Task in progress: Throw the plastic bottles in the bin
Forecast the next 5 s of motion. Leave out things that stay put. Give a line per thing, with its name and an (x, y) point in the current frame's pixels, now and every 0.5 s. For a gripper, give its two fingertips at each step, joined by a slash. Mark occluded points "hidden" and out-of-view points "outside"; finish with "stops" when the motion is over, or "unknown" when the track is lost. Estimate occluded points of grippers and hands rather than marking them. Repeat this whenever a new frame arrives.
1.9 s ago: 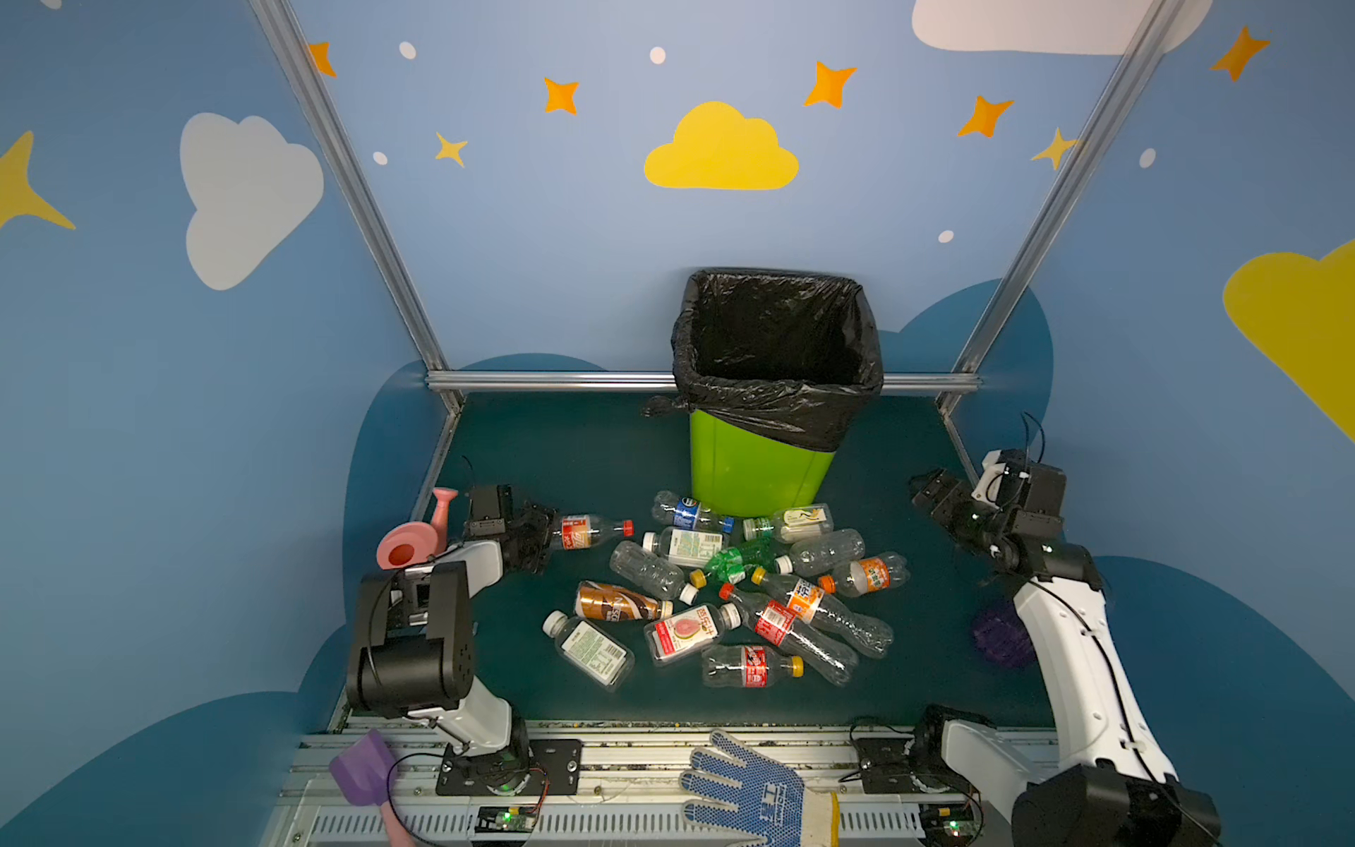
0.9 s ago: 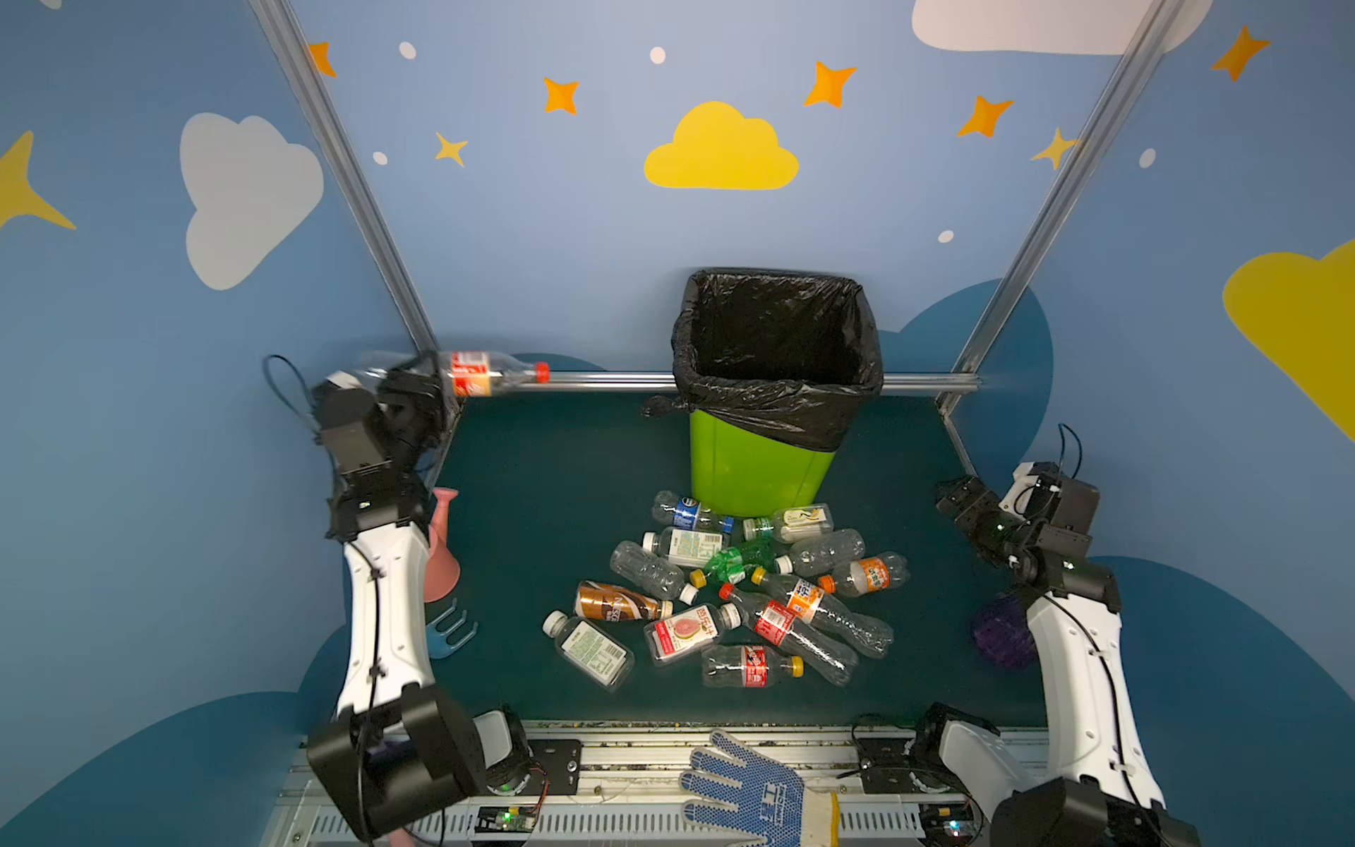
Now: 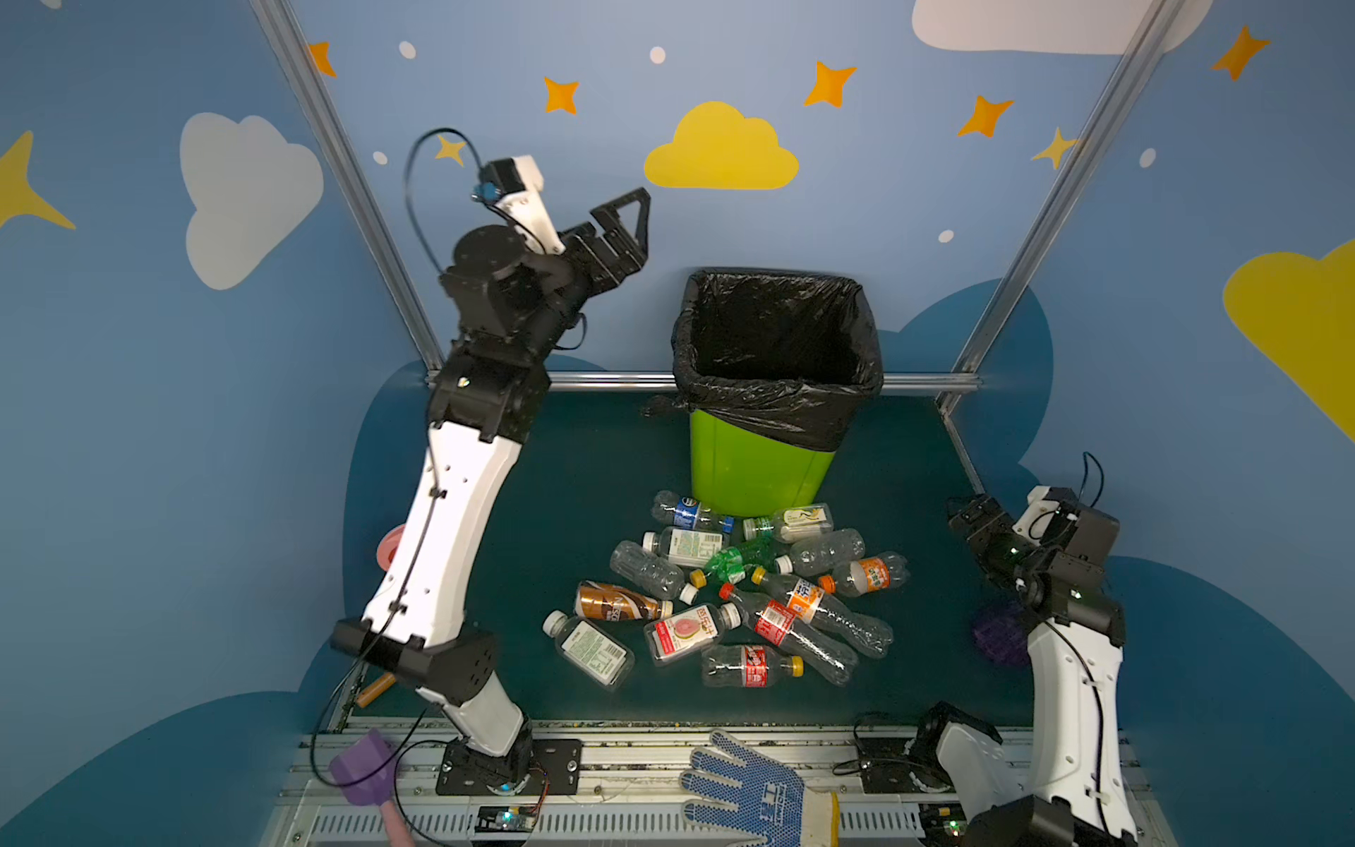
clear bottle with orange label and orange cap: (868, 576) (868, 576) (868, 576) (872, 575) (877, 575) (896, 565) (956, 461) (1070, 255) hidden hidden hidden
left gripper: (644, 191)/(610, 224) (601, 307)/(576, 324) (563, 426)/(574, 451) (554, 461)/(565, 486) (545, 492)/(558, 518) (538, 506)/(552, 531) (531, 516)/(547, 538) (526, 522)/(541, 541) (523, 520)/(538, 540) (524, 524)/(539, 547) (541, 544)/(557, 568)
right gripper: (951, 502)/(948, 523) (938, 521)/(942, 542) (885, 559)/(910, 608) (880, 557)/(899, 601) (877, 556)/(890, 596) (891, 546)/(905, 584) (951, 447)/(964, 482) (1050, 246)/(1062, 289) (927, 270)/(941, 311) (929, 317)/(940, 359) (929, 410)/(934, 439)

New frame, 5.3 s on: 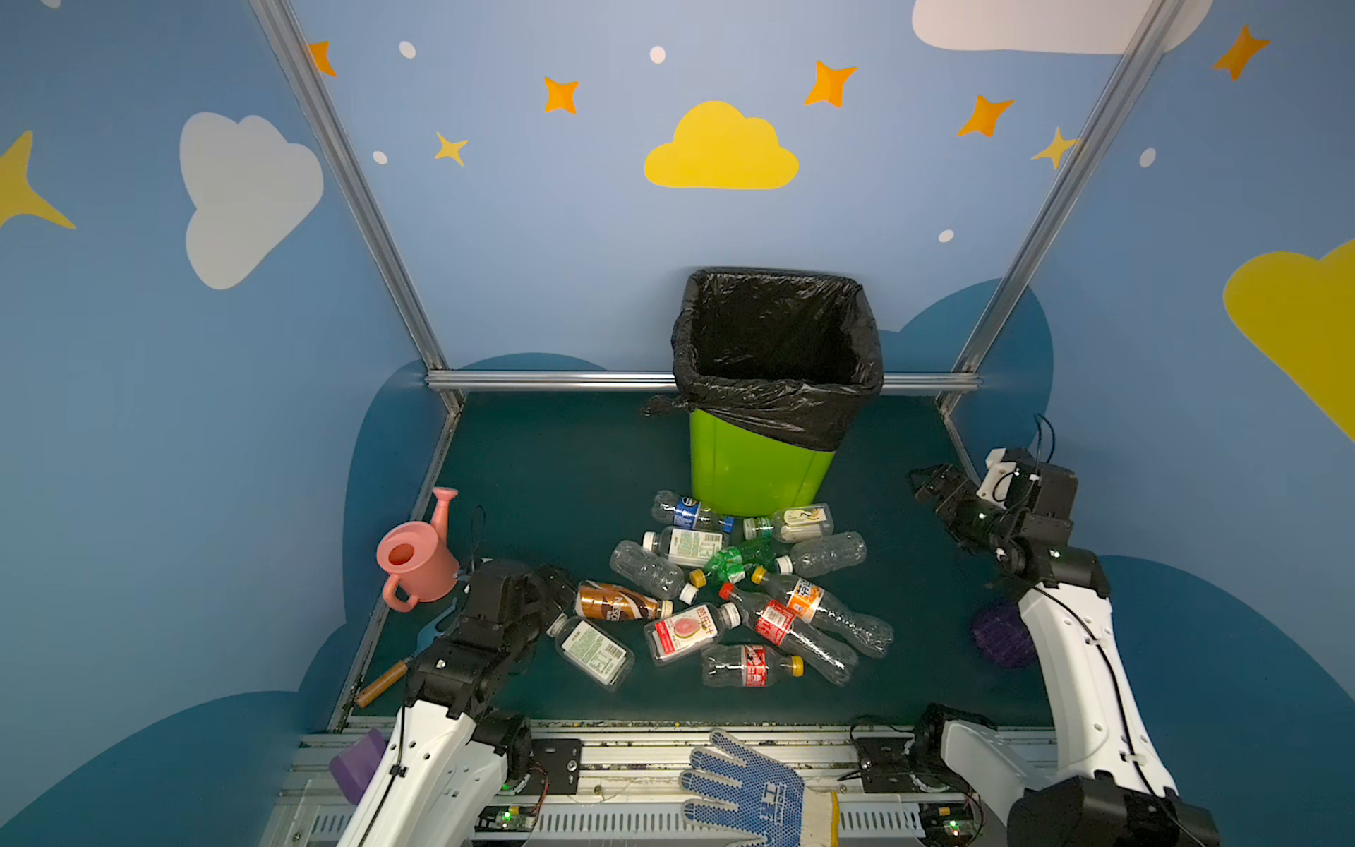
square bottle with pale green label: (591, 650) (591, 650) (591, 650) (592, 649) (589, 647) (584, 645) (585, 644) (583, 637) (567, 603) (551, 570) (585, 316)
left gripper: (559, 565)/(572, 593) (595, 578)/(612, 610) (609, 586)/(625, 620) (620, 592)/(633, 630) (611, 608)/(604, 643) (601, 623)/(575, 653) (600, 622)/(571, 649) (594, 612)/(566, 640) (577, 581)/(550, 610) (560, 550)/(535, 580) (593, 293)/(567, 333)
right gripper: (910, 474)/(917, 498) (917, 481)/(921, 502) (922, 487)/(928, 507) (927, 491)/(932, 510) (931, 493)/(935, 512) (934, 495)/(938, 515) stops

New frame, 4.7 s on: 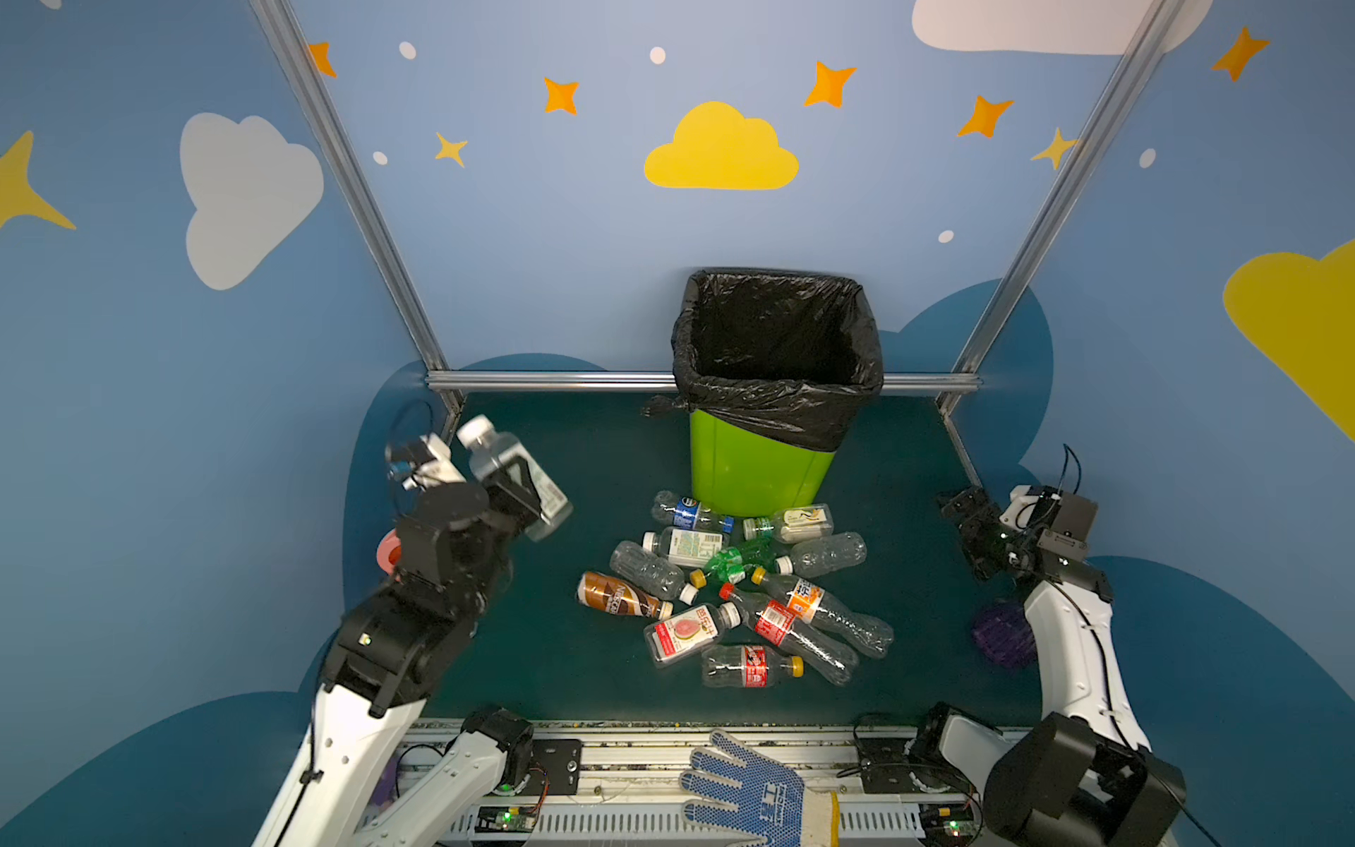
square bottle with pale green label: (517, 479) (631, 208) hidden hidden hidden hidden hidden hidden hidden hidden hidden
clear unlabelled bottle with white cap: (824, 555) (824, 555) (824, 555) (824, 555) (824, 555) (824, 555) (821, 555) (821, 553) (824, 553) (837, 532) (1081, 351)
left gripper: (523, 457)/(502, 495) (639, 184)/(610, 224) (724, 231)/(667, 256) (657, 359)/(630, 387) (591, 487)/(593, 519) (570, 510)/(580, 542) (561, 517)/(572, 548) (557, 523)/(570, 555) (550, 525)/(570, 557) (549, 533)/(566, 563) (545, 543)/(563, 569)
right gripper: (940, 498)/(942, 517) (944, 489)/(948, 510) (955, 489)/(955, 510) (905, 511)/(918, 546) (854, 532)/(881, 582) (843, 540)/(868, 591) (838, 529)/(855, 578) (843, 527)/(855, 572) (843, 529)/(855, 567) (858, 507)/(870, 543) (1122, 320)/(1119, 367)

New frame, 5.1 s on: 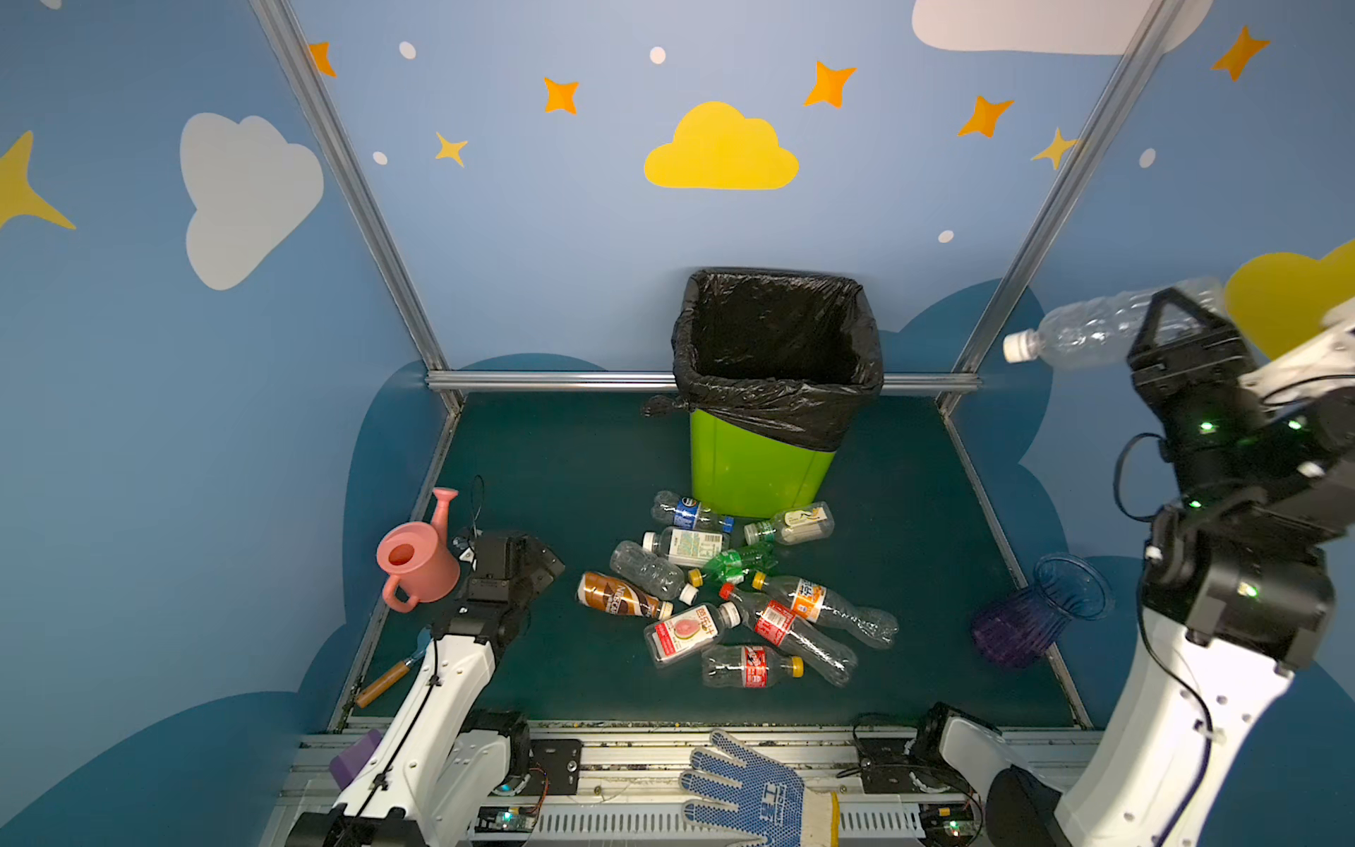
clear unlabelled bottle with white cap: (1118, 324) (773, 352) hidden hidden hidden hidden hidden hidden hidden hidden hidden
brown coffee bottle: (622, 597) (622, 597) (622, 597) (622, 597) (622, 597) (622, 597) (622, 597) (612, 596) (578, 573) (529, 455) (478, 330)
left gripper: (544, 544)/(563, 570) (548, 552)/(563, 576) (555, 561)/(568, 585) (590, 575)/(587, 602) (603, 577)/(594, 609) (612, 578)/(601, 612) (611, 578)/(600, 612) (603, 577)/(591, 609) (568, 554)/(559, 588) (521, 434)/(511, 472) (473, 307)/(463, 349)
right gripper: (1162, 292)/(1156, 341) (823, 280)/(821, 313) (972, 257)/(974, 326) (928, 423)/(928, 451) (920, 467)/(921, 489) (920, 484)/(922, 505) (928, 490)/(930, 511) (932, 498)/(934, 519) stops

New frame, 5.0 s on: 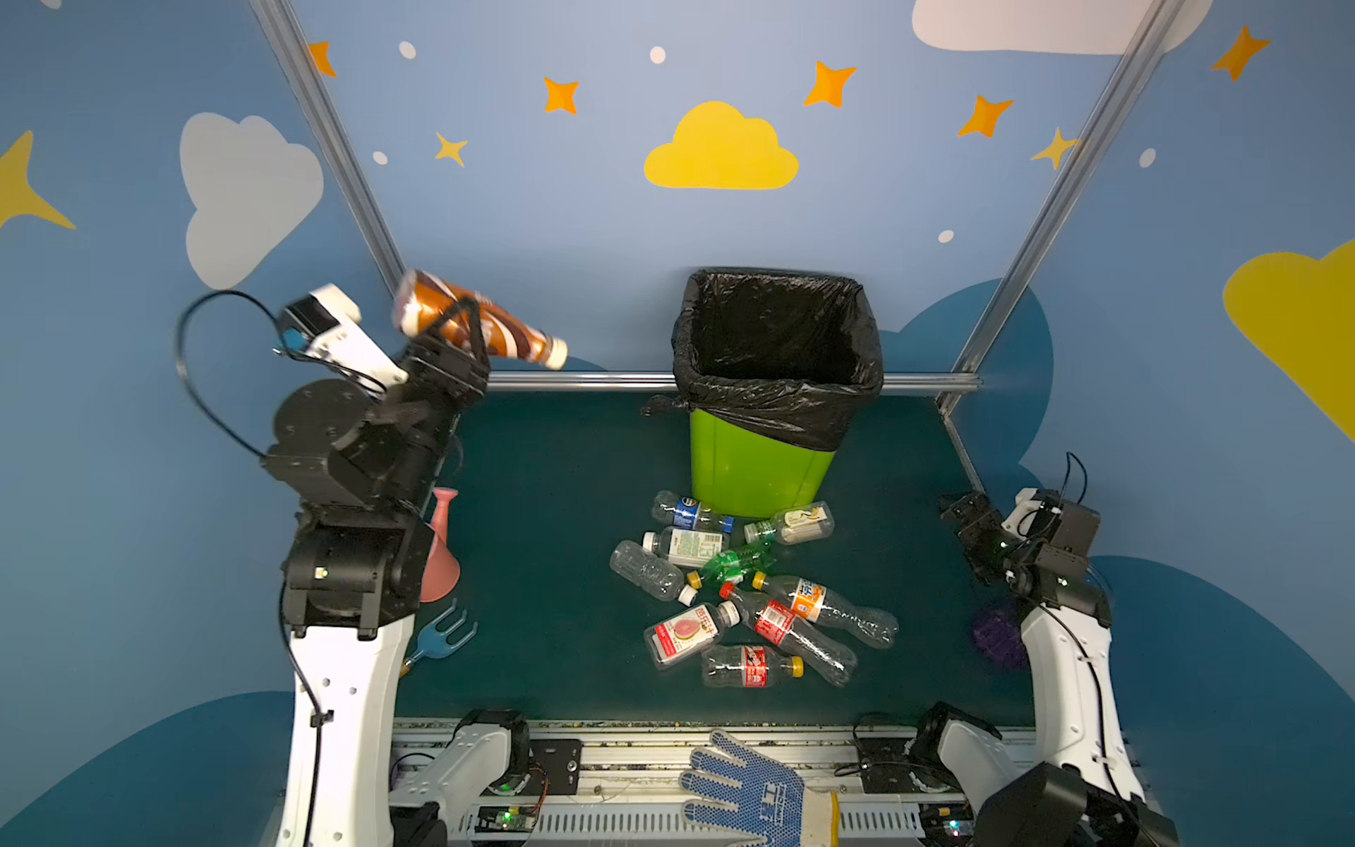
brown coffee bottle: (474, 322) (603, 178) hidden hidden hidden hidden hidden hidden hidden hidden hidden
clear bottle with green neck band: (792, 527) (792, 527) (792, 527) (792, 527) (792, 527) (793, 527) (796, 527) (838, 529) stops
left gripper: (470, 299)/(459, 341) (611, 147)/(576, 185) (646, 138)/(572, 159) (608, 374)/(590, 387) (565, 486)/(576, 519) (554, 516)/(568, 545) (548, 521)/(563, 546) stops
right gripper: (940, 502)/(942, 521) (943, 498)/(946, 519) (944, 498)/(948, 521) (897, 507)/(915, 546) (824, 518)/(852, 560) (808, 506)/(829, 545) (813, 506)/(826, 540) (857, 510)/(874, 551) (857, 504)/(883, 557) (848, 500)/(872, 552) (845, 498)/(867, 544)

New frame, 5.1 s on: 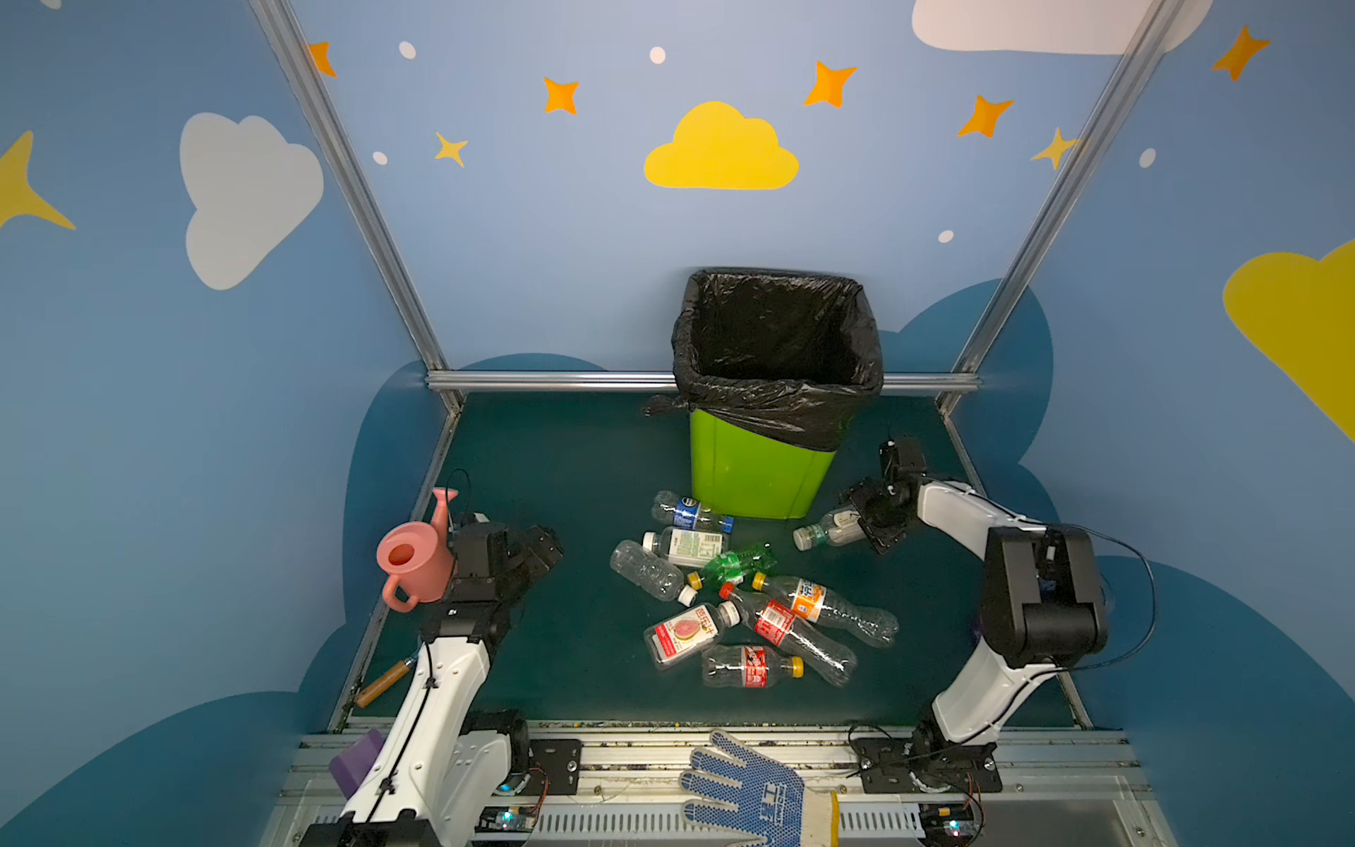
clear bottle with green neck band: (838, 527) (845, 534) (953, 434) (926, 303) (799, 311) (747, 371) stops
left gripper: (548, 529)/(561, 555) (548, 531)/(561, 557) (547, 535)/(561, 559) (551, 538)/(564, 559) (567, 542)/(576, 564) (586, 544)/(593, 572) (618, 544)/(608, 578) (637, 545)/(618, 582) (648, 546)/(625, 584) (648, 546)/(629, 582) (629, 525)/(610, 563)
right gripper: (845, 498)/(866, 542) (849, 508)/(870, 540) (964, 404)/(976, 442) (936, 260)/(945, 304) (869, 244)/(880, 291) (919, 273)/(927, 324) (922, 409)/(926, 440) (927, 476)/(930, 498) (934, 495)/(938, 517) (944, 506)/(946, 525) (948, 508)/(951, 527)

